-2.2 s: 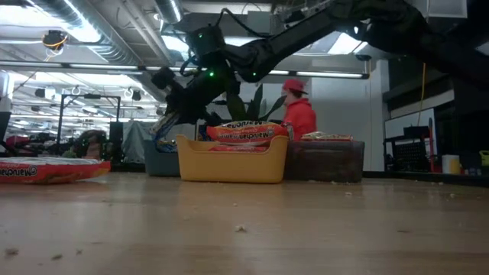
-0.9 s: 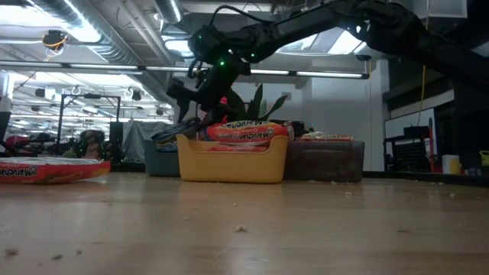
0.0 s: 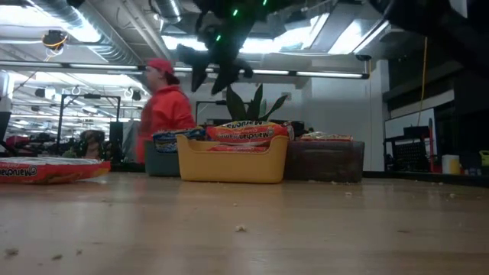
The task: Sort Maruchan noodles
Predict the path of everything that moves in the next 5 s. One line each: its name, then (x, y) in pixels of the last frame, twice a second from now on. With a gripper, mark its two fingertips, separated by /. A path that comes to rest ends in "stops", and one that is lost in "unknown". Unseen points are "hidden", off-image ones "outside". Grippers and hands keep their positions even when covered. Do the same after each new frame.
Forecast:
orange Maruchan noodle packet: (47, 170) (47, 170) (48, 168) (86, 171) (142, 177) (196, 183) (199, 184) (200, 178) (203, 173) (203, 171) (205, 169)
left gripper: outside (99, 109)/(96, 111) (81, 163)/(76, 166) (129, 163)/(124, 166) (182, 135)/(177, 139) (217, 106)/(212, 109) (170, 145)/(166, 149) (130, 183)/(121, 192) (129, 183)/(119, 196) stops
right gripper: (193, 92)/(212, 95) (231, 6)/(249, 15) outside outside outside outside outside (291, 32)/(321, 61) (260, 89)/(293, 115) (238, 139)/(267, 168) (205, 145)/(240, 189)

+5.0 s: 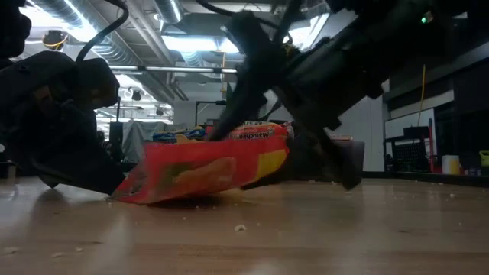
orange Maruchan noodle packet: (205, 169) (185, 161) (184, 162) (173, 122) (190, 85) (217, 82) (208, 108) (211, 115) (212, 122) (208, 128) (204, 133)
left gripper: (128, 183)/(119, 196) (127, 184)/(118, 196) (122, 118)/(118, 121) outside outside outside outside outside outside outside outside
right gripper: (205, 145)/(240, 189) (183, 137)/(208, 188) (175, 141)/(197, 173) (161, 105)/(183, 127) (178, 73)/(201, 84) (210, 70)/(227, 74) (202, 93)/(223, 97) (205, 99)/(225, 102) (205, 105)/(224, 108) (201, 112)/(220, 114) (198, 116)/(216, 118)

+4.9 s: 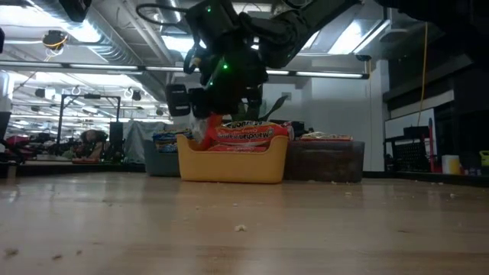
orange Maruchan noodle packet: (205, 133) (201, 132) (196, 131) (189, 129) (186, 128) (186, 128) (186, 128) (189, 128) (194, 129) (192, 134) (192, 134)
left gripper: outside outside outside (124, 37)/(121, 42) (119, 83)/(117, 86) (138, 100)/(135, 105) (154, 109)/(151, 114) (171, 110)/(169, 115) (187, 101)/(184, 107) (193, 93)/(191, 97) (203, 66)/(200, 71)
right gripper: (199, 117)/(217, 119) (195, 115)/(213, 115) (192, 113)/(209, 110) (179, 92)/(200, 87) (187, 69)/(203, 64) outside outside outside outside (256, 22)/(268, 23) (254, 88)/(264, 86)

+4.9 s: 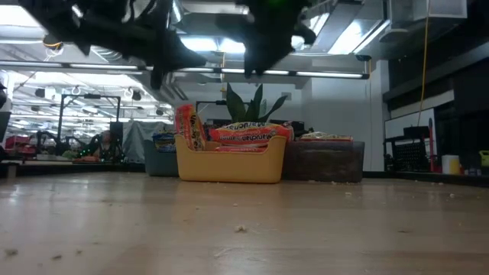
orange Maruchan noodle packet: (250, 134) (249, 135) (243, 136) (238, 137) stops
left gripper: (206, 60)/(204, 65) (188, 89)/(186, 93) outside outside outside outside (105, 1)/(101, 4) (107, 13)/(103, 16) (109, 24)/(106, 28) (97, 31)/(94, 35) (81, 36)/(78, 39)
right gripper: (248, 77)/(259, 76) (280, 129)/(285, 130) (284, 76)/(290, 76) (288, 22)/(294, 21) (320, 20)/(325, 21) (351, 18)/(356, 20) (383, 16)/(387, 20) (386, 31)/(390, 35) (389, 47)/(393, 51) (394, 52)/(398, 56) (400, 54)/(404, 58)

